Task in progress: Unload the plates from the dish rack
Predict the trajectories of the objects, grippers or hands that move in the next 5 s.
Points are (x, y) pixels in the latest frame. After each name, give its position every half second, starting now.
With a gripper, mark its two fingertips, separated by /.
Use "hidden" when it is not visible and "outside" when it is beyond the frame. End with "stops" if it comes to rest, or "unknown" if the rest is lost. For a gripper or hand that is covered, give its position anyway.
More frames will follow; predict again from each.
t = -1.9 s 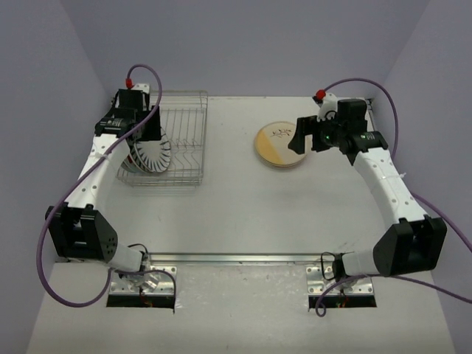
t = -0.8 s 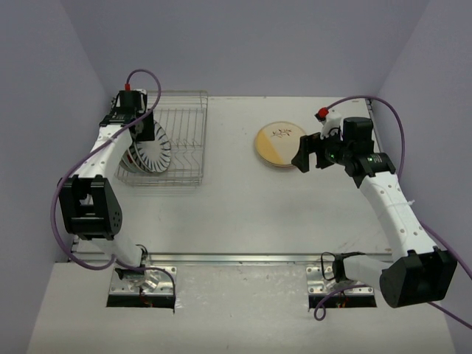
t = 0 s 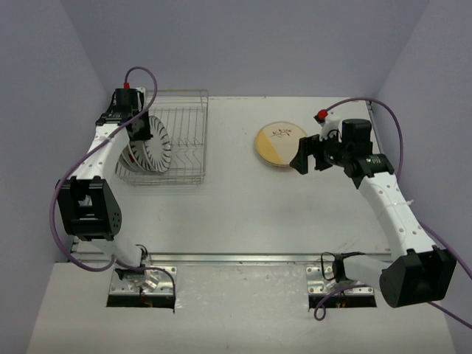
blue-striped white plate: (156, 144) (156, 117) (199, 143) (215, 154) (235, 151) (282, 134) (286, 139) stops
robot's left gripper: (146, 136)/(148, 136) (142, 110)/(144, 110) (187, 132)/(188, 132) (202, 145)/(203, 145) (190, 139)/(203, 138) (163, 127)/(184, 124) (161, 127)/(182, 124) (158, 129)/(181, 125) (141, 125)/(167, 121) (119, 119)/(145, 119) (127, 127)/(147, 128)
robot's right gripper: (291, 163)/(312, 156) (287, 161)/(307, 155) (266, 149)/(277, 148) (242, 151)/(249, 150) (246, 154)/(247, 154) (300, 138)/(301, 138) (303, 142)/(304, 143) (298, 137)/(307, 144) (299, 142)/(314, 146) (295, 133)/(318, 132) (304, 143)/(329, 136)

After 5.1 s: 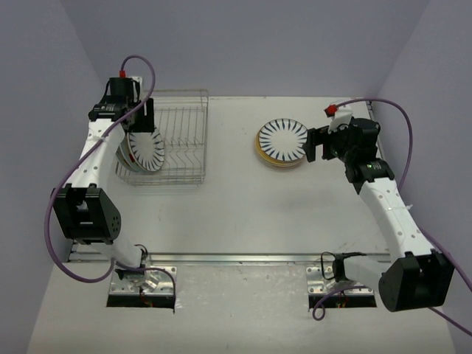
blue-striped white plate: (147, 146) (147, 146) (152, 142) (153, 142) (149, 119) (184, 126) (219, 160) (232, 154) (277, 134) (287, 137) (286, 138)
robot's left gripper: (127, 127)/(147, 129) (130, 135)/(145, 136) (143, 135)/(147, 135) (145, 140)/(147, 140) (135, 113)/(137, 113) (174, 124)/(175, 124) (209, 155)/(209, 156) (203, 148)/(213, 153) (165, 129)/(185, 128) (159, 128)/(180, 126) (123, 124)/(151, 119)
robot's right gripper: (304, 145)/(329, 137) (305, 146)/(330, 136) (301, 150)/(324, 141) (299, 153)/(322, 145) (296, 154)/(319, 148) (279, 152)/(294, 149) (244, 159)/(253, 154) (247, 158)/(247, 158) (294, 143)/(295, 143) (305, 144)/(305, 144) (303, 134)/(319, 144)

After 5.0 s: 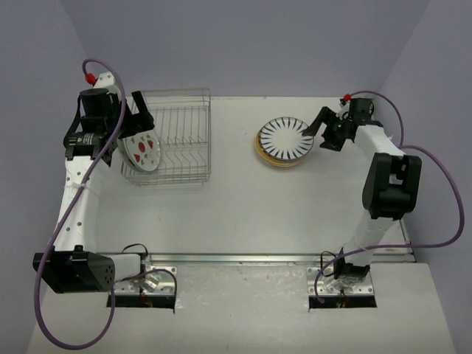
watermelon-pattern plate: (142, 145) (142, 145) (142, 144) (144, 143) (145, 137) (151, 128) (187, 128) (206, 151) (240, 147) (292, 126) (290, 133)
robot's left gripper: (123, 124)/(151, 119) (121, 130)/(139, 128) (123, 135)/(140, 134) (131, 137)/(139, 137) (137, 138)/(139, 138) (126, 112)/(128, 112) (169, 123)/(170, 123) (201, 151)/(201, 152) (188, 142)/(203, 147) (159, 130)/(180, 130) (157, 130)/(179, 130)
robot's right gripper: (303, 134)/(319, 144) (298, 132)/(320, 136) (294, 140)/(316, 140) (292, 141)/(314, 141) (291, 142)/(312, 142) (288, 141)/(309, 141) (260, 147)/(275, 141) (233, 156)/(245, 151) (244, 155)/(244, 155) (311, 133)/(311, 134) (302, 134)/(309, 142)

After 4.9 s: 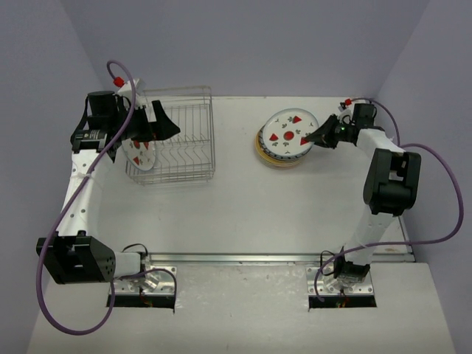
watermelon-pattern plate: (138, 143) (138, 143) (138, 143) (138, 143) (138, 143) (138, 143) (142, 142) (145, 137) (165, 120) (199, 132) (216, 146)
robot's left gripper: (158, 130)/(179, 130) (151, 128)/(174, 128) (106, 124)/(137, 120) (105, 129)/(135, 125) (103, 131)/(122, 129) (125, 134)/(135, 133) (128, 137)/(130, 137) (121, 131)/(122, 131) (117, 79)/(118, 79) (193, 127)/(194, 127) (201, 135)/(201, 135)
robot's right gripper: (306, 139)/(307, 139) (299, 134)/(314, 145) (294, 133)/(317, 133) (310, 133)/(335, 131) (321, 133)/(346, 132) (322, 133)/(347, 133) (311, 135)/(335, 135) (303, 135)/(326, 135) (290, 133)/(309, 132) (247, 141)/(257, 136) (238, 150)/(243, 147)

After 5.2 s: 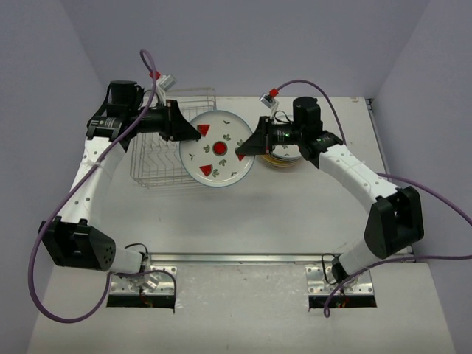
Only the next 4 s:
watermelon-pattern plate: (218, 148) (265, 135) (301, 127) (296, 133) (294, 133) (293, 134) (289, 134) stops
robot's left gripper: (200, 134)/(202, 135) (182, 125)/(200, 130) (180, 125)/(199, 130) (180, 126)/(200, 131) (180, 128)/(200, 133) (178, 127)/(198, 132) (177, 129)/(198, 134) (175, 129)/(196, 133) (156, 140)/(181, 146)
robot's right gripper: (237, 152)/(238, 151) (304, 126)/(305, 127) (311, 138)/(312, 139) (304, 130)/(319, 140) (324, 126)/(348, 129) (333, 131)/(355, 130) (316, 140)/(336, 140) (314, 144)/(336, 145) (321, 134)/(347, 129)

